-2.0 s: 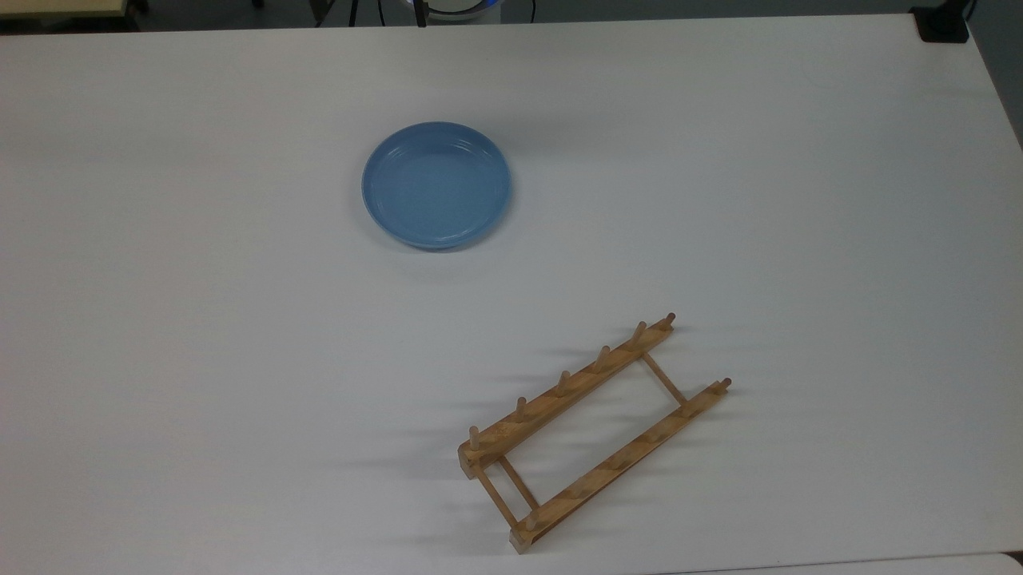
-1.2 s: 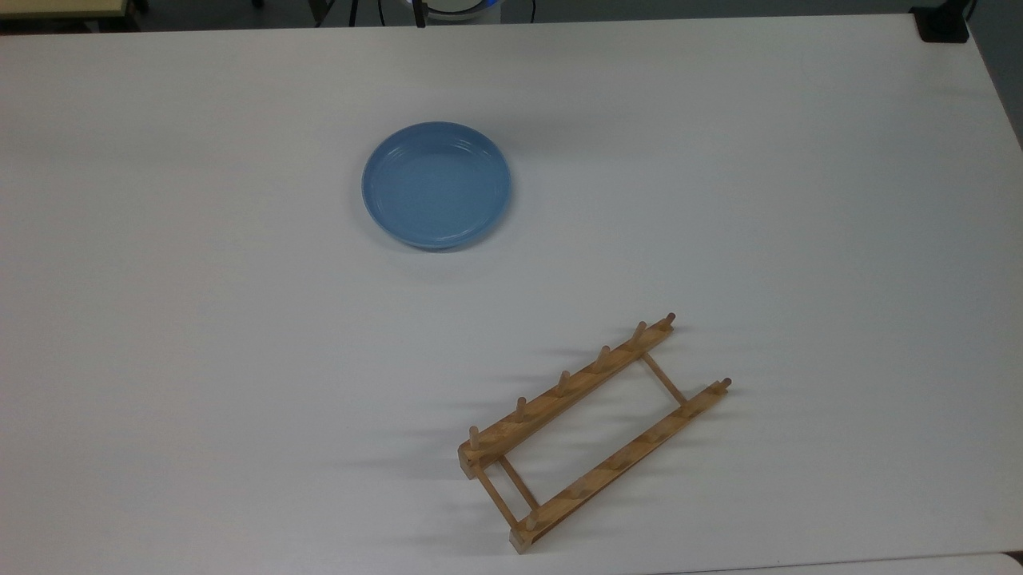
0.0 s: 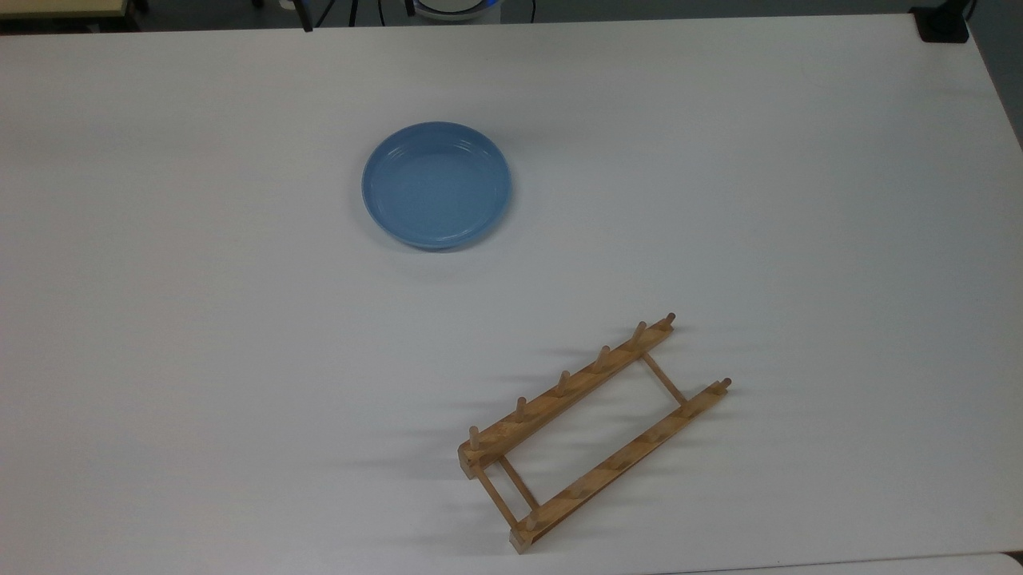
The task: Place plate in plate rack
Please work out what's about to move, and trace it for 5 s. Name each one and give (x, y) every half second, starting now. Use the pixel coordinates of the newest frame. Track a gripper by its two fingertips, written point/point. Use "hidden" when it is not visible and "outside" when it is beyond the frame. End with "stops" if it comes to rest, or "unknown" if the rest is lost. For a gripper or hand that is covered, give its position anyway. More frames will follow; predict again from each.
blue plate: (436, 185) (436, 185) (436, 185) (436, 185) (436, 185) (436, 185) (436, 185) (439, 185) (444, 201) (438, 213) (436, 216)
gripper: (313, 25)/(406, 13) (307, 38)/(394, 24) (282, 55)/(365, 37) (283, 99)/(360, 80) (306, 141)/(377, 122) (319, 191)/(384, 173) (349, 216)/(399, 204) (368, 221)/(388, 216) (372, 223)/(380, 221) (351, 203)/(352, 203) (329, 180)/(330, 180)

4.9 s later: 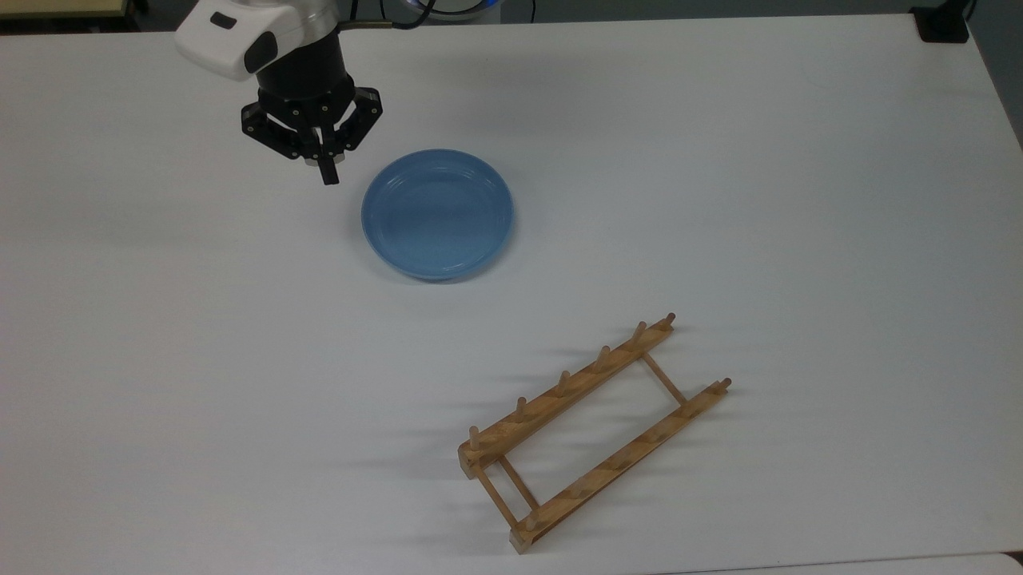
blue plate: (436, 216) (436, 216) (436, 216) (436, 216) (436, 213) (435, 210) (435, 211) (427, 218) (409, 216) (397, 220) (454, 263)
gripper: (329, 179)/(329, 179) (334, 186)/(347, 184) (319, 195)/(378, 183) (332, 219)/(386, 207) (343, 229)/(385, 220) (362, 227)/(369, 226) (362, 227)/(368, 226) (350, 221)/(355, 220) (324, 214)/(329, 214) (293, 182)/(299, 182) (320, 181)/(326, 184)

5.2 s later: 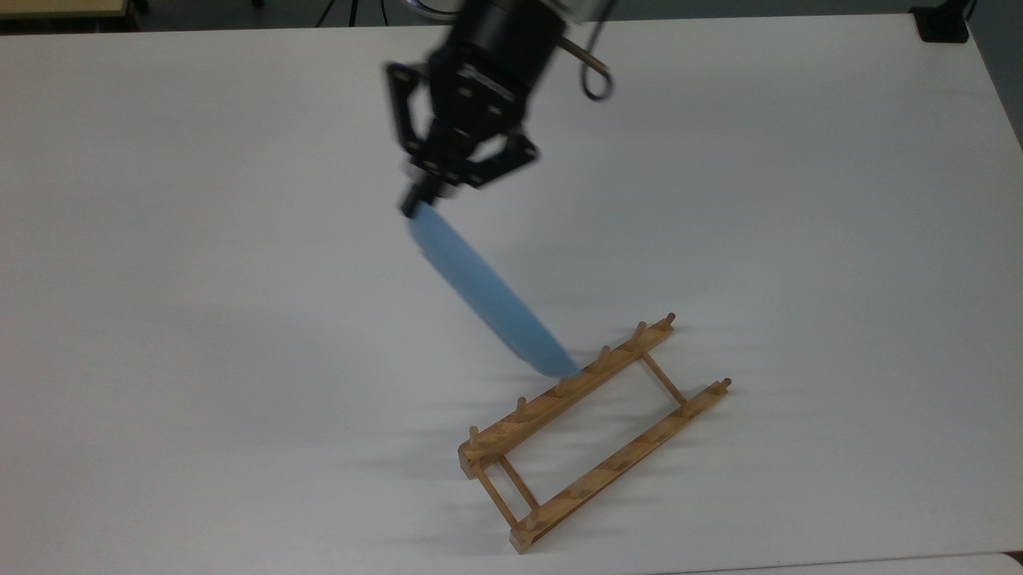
blue plate: (492, 291) (545, 350) (573, 394) (592, 411) (595, 411) (587, 416) (567, 428) stops
gripper: (393, 206)/(399, 209) (461, 259)/(467, 263) (491, 306)/(497, 310) (509, 325)/(514, 329) (525, 332)/(530, 335) (521, 337)/(526, 341) (489, 323)/(534, 355) (460, 279)/(543, 337) (472, 148)/(557, 201) outside/(549, 40) outside

